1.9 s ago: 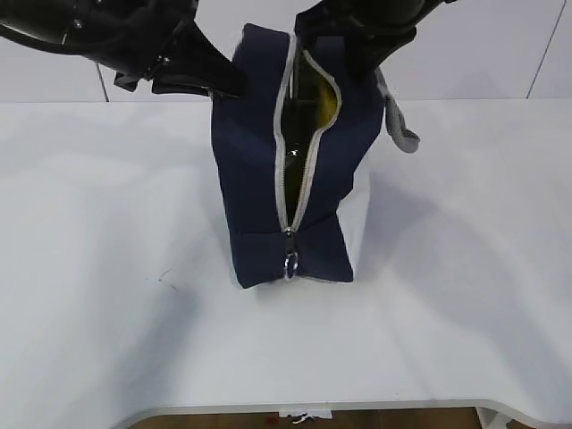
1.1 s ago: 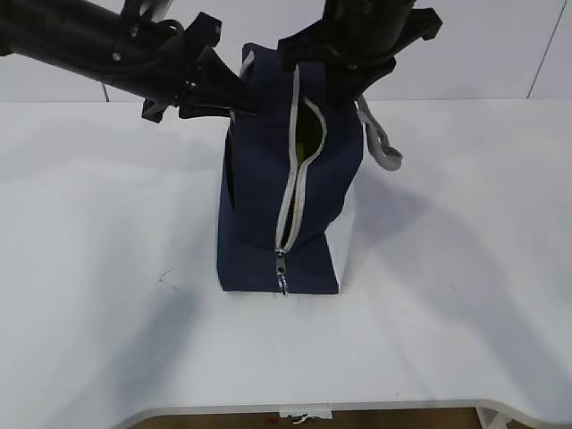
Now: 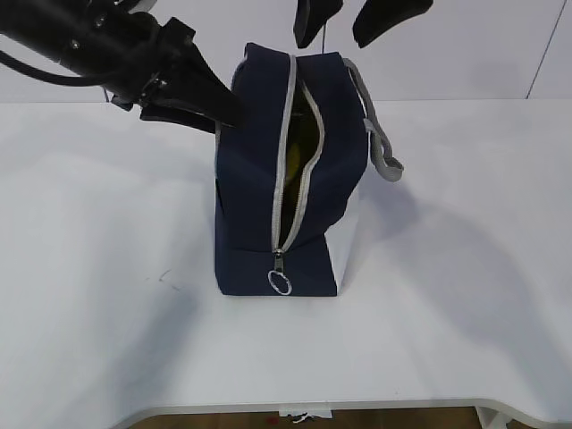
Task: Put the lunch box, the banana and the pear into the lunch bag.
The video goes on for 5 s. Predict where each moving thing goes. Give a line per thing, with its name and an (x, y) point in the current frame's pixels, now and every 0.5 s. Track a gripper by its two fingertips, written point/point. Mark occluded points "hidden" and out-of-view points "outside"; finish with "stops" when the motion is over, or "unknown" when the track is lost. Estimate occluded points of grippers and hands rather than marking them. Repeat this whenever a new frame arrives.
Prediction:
robot's left gripper: (236, 127)/(249, 118) (205, 90)/(225, 83) (135, 67)/(159, 65) (95, 20)/(120, 17) (103, 17)/(127, 12) (99, 19)/(123, 15) stops
robot's right gripper: (304, 41)/(355, 41) (304, 42)/(359, 46) (389, 105)/(438, 100) (416, 193)/(451, 177) (373, 165)/(406, 150) (360, 267)/(388, 244) (316, 333)/(339, 307) (301, 337)/(323, 316) (280, 316)/(303, 298) (270, 305)/(292, 287) (266, 298)/(288, 281)

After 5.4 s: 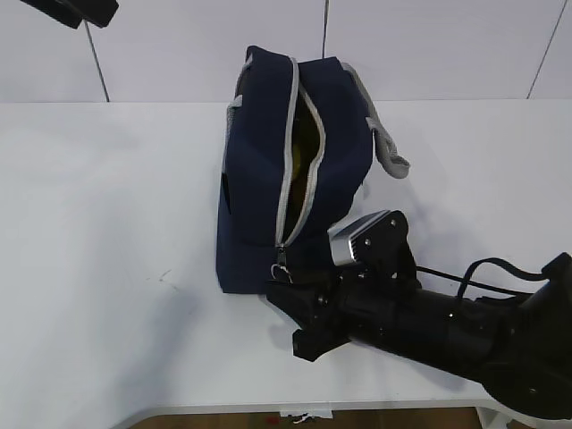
navy lunch bag: (291, 171) (291, 171) (291, 171) (293, 169) (289, 164) (284, 157) (279, 150) (270, 142) (269, 142) (268, 143) (256, 151)
robot's left gripper: (95, 20)/(119, 18) (94, 21)/(118, 18) (94, 21)/(119, 17) (94, 21)/(118, 17) (95, 21)/(118, 18) (96, 91)/(118, 91) (118, 145)/(136, 147) (172, 154)/(188, 157) (211, 143)/(228, 146) (231, 141)/(239, 143) (215, 166)/(215, 166)
robot's right gripper: (270, 295)/(285, 283) (277, 289)/(278, 288) (281, 295)/(281, 295) (295, 257)/(295, 257) (305, 216)/(305, 216) (281, 130)/(281, 130) (273, 84)/(273, 84) (259, 47)/(259, 47) (246, 37)/(246, 37) stops

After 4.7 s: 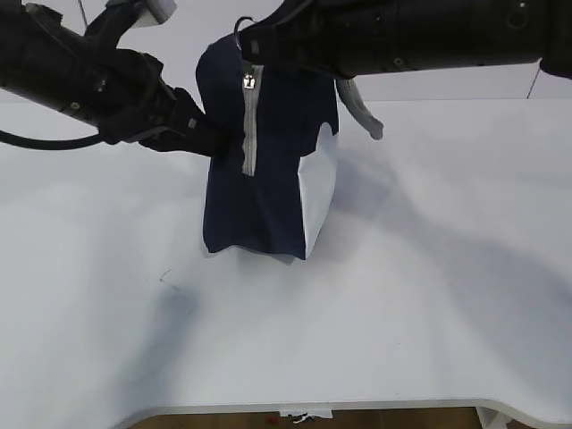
navy lunch bag: (267, 143) (250, 155) (242, 163) (234, 170) (224, 178) (219, 186) (215, 190) (211, 193) (204, 218) (205, 225) (202, 225)
robot's left gripper: (234, 147)/(235, 147) (202, 165)/(202, 165) (188, 185)/(188, 185) (167, 181)/(167, 182) (144, 195)/(144, 195) (136, 205)/(136, 205) (123, 199)/(123, 199) (122, 201)/(122, 202) (118, 137)/(137, 144) (175, 90)/(198, 87) (210, 105)/(231, 98)
robot's right gripper: (245, 38)/(245, 38) (248, 37)/(248, 37) (260, 12)/(260, 12) outside (295, 14)/(295, 14) (311, 37)/(311, 37) (332, 42)/(332, 42) (311, 60)/(311, 60) (291, 72)/(291, 72) (288, 74)/(288, 74) (284, 84)/(284, 84)

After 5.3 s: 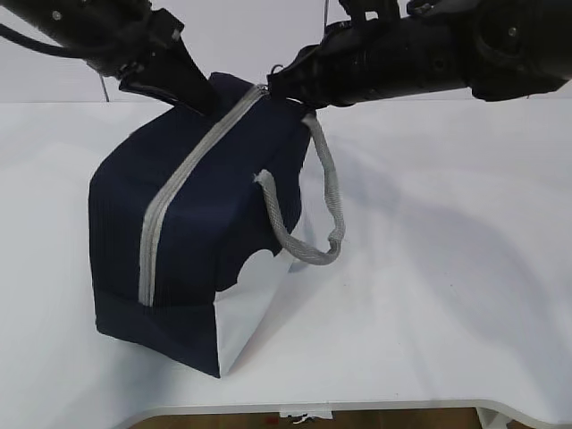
navy lunch bag: (199, 224) (190, 229) (186, 228) (177, 219) (175, 198) (156, 207) (155, 210) (156, 213) (172, 222) (174, 223) (189, 214)
robot's left gripper: (219, 108)/(224, 106) (207, 131)/(207, 131) (204, 126)/(205, 126) (191, 112)/(191, 112) (176, 91)/(176, 91) (165, 90)/(165, 90) (165, 90)/(165, 90) (166, 93)/(166, 94) (196, 111)/(196, 111) (205, 116)/(205, 116) (229, 100)/(229, 100)
robot's right gripper: (284, 83)/(284, 83) (282, 84)/(282, 84) (270, 38)/(270, 38) (276, 51)/(276, 51) (300, 56)/(300, 56) (295, 111)/(295, 111) (293, 124)/(293, 124) (294, 123)/(294, 123) (303, 120)/(310, 122) (296, 92)/(324, 96) (309, 33)/(341, 34)

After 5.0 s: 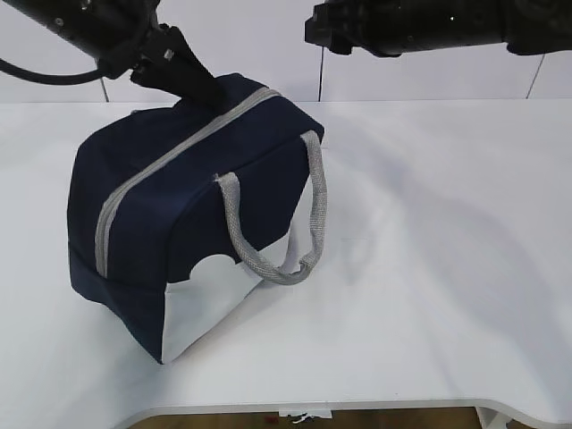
robot's left gripper: (229, 100)/(229, 100) (230, 96)/(233, 96) (189, 90)/(202, 90) (104, 89)/(121, 90) outside outside stops
robot's right gripper: (309, 33)/(341, 34) (310, 21)/(343, 22) outside outside outside (387, 2)/outside (395, 14)/(434, 9) outside (434, 82)/(471, 68) (468, 46)/(510, 38) (520, 74)/(568, 70)

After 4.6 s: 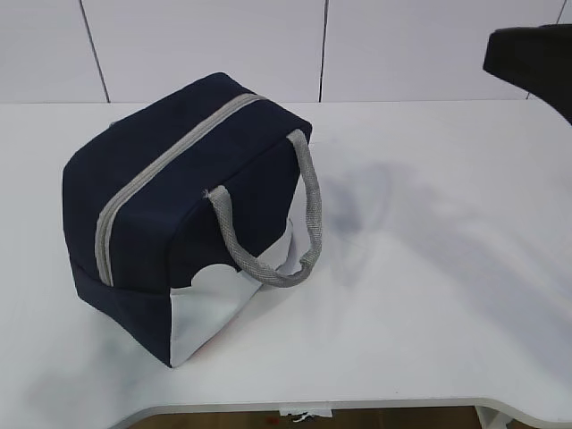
robot's right gripper: (483, 52)/(527, 45) (525, 71)/outside (525, 71)/outside (537, 63)/outside outside outside stops

